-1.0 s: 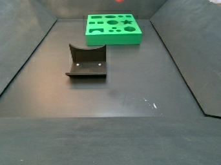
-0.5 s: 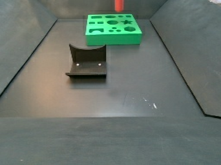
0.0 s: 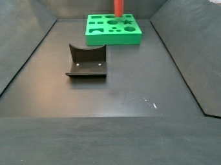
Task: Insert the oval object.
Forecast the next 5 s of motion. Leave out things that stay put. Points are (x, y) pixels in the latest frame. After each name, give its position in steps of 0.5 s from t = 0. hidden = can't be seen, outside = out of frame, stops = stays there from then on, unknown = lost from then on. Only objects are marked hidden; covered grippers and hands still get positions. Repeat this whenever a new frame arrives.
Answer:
red oval peg: (119, 8) (114, 9) (109, 9) (109, 9) (109, 8) (110, 8) (110, 8) (109, 8) (111, 9) stops

